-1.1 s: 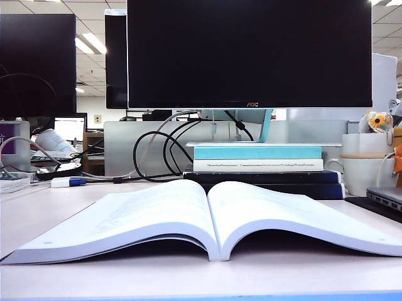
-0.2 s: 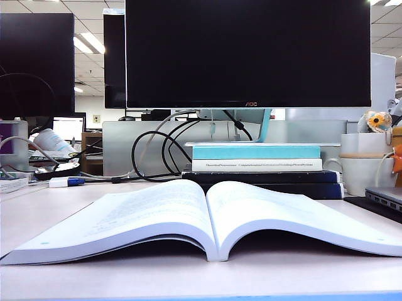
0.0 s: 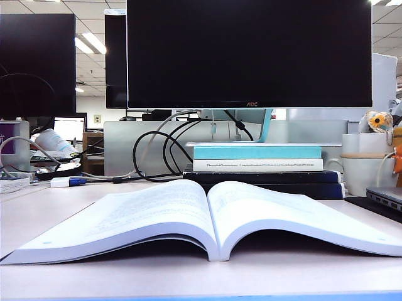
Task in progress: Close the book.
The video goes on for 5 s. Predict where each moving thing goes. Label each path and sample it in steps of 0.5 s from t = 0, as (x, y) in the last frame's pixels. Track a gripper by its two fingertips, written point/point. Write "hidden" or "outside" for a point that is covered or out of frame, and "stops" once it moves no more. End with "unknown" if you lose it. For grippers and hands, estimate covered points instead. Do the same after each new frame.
dark blue paperback book: (210, 221) (210, 221) (210, 221) (210, 221) (210, 221) (210, 221) (210, 221) (210, 221) (210, 221) (208, 206) (226, 185)
robot's left gripper: outside outside (48, 18)/(48, 18) (70, 63)/(70, 63) (93, 99)/(93, 99) (143, 220)/(143, 220) (192, 234)/(192, 234) (185, 248)/(185, 248) (196, 266)/(196, 266) (165, 246)/(165, 246) (229, 119)/(229, 119)
robot's right gripper: outside outside (387, 36)/(387, 36) (384, 40)/(384, 40) (366, 55)/(366, 55) (301, 85)/(301, 85) (301, 86)/(301, 86) (300, 86)/(300, 86) (292, 67)/(292, 67) (290, 64)/(290, 64) (284, 55)/(284, 55)

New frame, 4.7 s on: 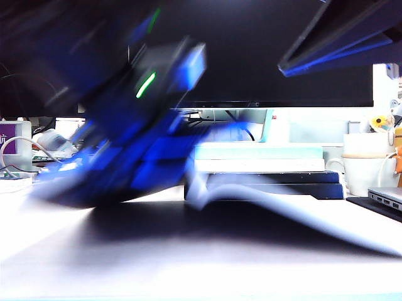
dark blue paperback book: (207, 192) (243, 178) (279, 192) (314, 223) (316, 226) stops
robot's left gripper: (190, 177)/(190, 177) (233, 124)/(233, 124) (249, 101)/(249, 101) (244, 102)/(244, 102) (218, 72)/(218, 72) (59, 34)/(59, 34) outside outside outside outside outside
robot's right gripper: (287, 59)/(287, 59) (284, 55)/(284, 55) (323, 101)/(323, 101) (382, 109)/(382, 109) outside outside outside outside outside outside outside

